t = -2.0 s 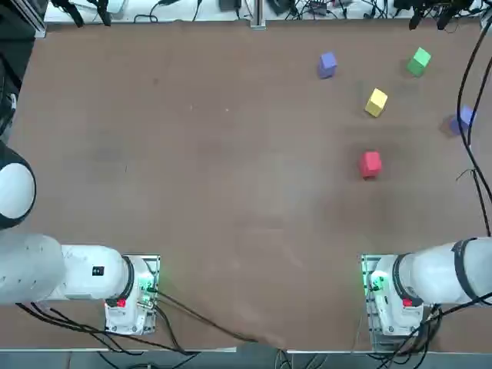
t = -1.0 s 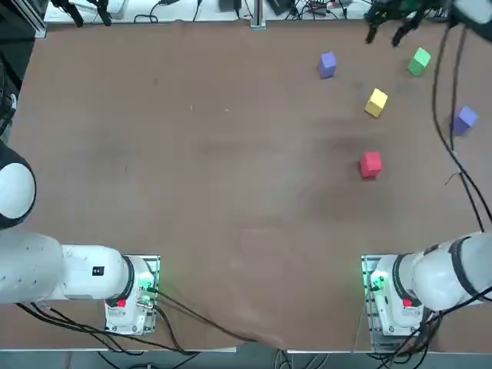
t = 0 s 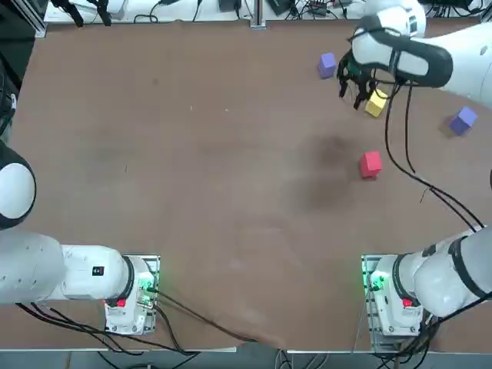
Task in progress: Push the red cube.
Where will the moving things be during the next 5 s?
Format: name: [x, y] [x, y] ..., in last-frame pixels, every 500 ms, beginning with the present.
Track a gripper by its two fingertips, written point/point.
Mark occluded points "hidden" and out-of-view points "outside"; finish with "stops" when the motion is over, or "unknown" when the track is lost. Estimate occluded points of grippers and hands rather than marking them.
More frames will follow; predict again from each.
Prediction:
red cube: [371, 164] [371, 164] [371, 164] [371, 164] [371, 164] [371, 164] [371, 164] [371, 164] [375, 164] [383, 164] [393, 165]
right gripper: [341, 97]/[356, 108] [343, 119]/[354, 131] [345, 139]/[353, 152] [347, 151]/[354, 165] [347, 155]/[353, 168] [349, 160]/[354, 173] [351, 163]/[356, 175] [357, 163]/[361, 175] [364, 163]/[368, 176] [372, 164]/[377, 176] [381, 165]/[386, 177]

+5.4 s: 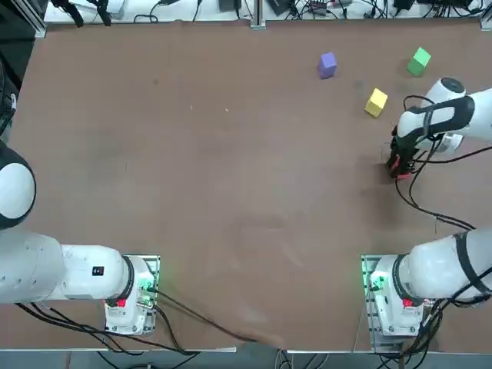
red cube: [401, 165] [411, 168] [421, 170] [430, 173] [438, 174] [448, 175] [460, 176] [468, 177] [474, 178] stops
right gripper: [387, 166]/[394, 178] [397, 168]/[404, 180] [407, 170]/[413, 182] [416, 173]/[422, 185] [424, 175]/[431, 187] [434, 177]/[441, 189] [445, 178]/[453, 191] [451, 178]/[461, 191] [457, 179]/[466, 192] [458, 179]/[468, 193] [451, 167]/[464, 182]

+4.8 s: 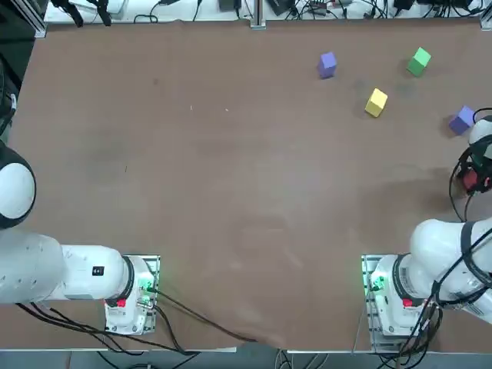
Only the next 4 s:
right gripper: [458, 178]/[469, 194] [444, 156]/[458, 171] [429, 134]/[448, 148] [415, 109]/[437, 120] [401, 80]/[425, 86] [401, 56]/[426, 55] [401, 23]/[428, 22] [406, 25]/[433, 22] [414, 28]/[441, 25]

